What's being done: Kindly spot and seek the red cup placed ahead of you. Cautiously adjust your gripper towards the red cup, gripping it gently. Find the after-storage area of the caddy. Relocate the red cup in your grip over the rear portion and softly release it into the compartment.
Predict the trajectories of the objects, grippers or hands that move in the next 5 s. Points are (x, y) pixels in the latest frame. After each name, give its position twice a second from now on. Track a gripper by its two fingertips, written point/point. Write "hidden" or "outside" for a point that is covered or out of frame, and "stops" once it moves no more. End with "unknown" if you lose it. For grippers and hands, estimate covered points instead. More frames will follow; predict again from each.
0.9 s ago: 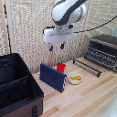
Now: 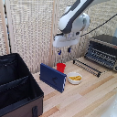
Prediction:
red plastic cup: (61, 68) (61, 68) (61, 68) (61, 68) (64, 69) (63, 65) (65, 55) (62, 44) (54, 37) (41, 37) (26, 41)
gripper: (69, 52)/(61, 54) (72, 57)/(64, 59) (71, 62)/(64, 64) (72, 67)/(64, 69) (70, 70)/(67, 71) (68, 66)/(68, 66) (70, 56)/(69, 56) (68, 45)/(68, 45) (60, 38)/(59, 38) (46, 39)/(45, 39) (31, 43)/(31, 43)

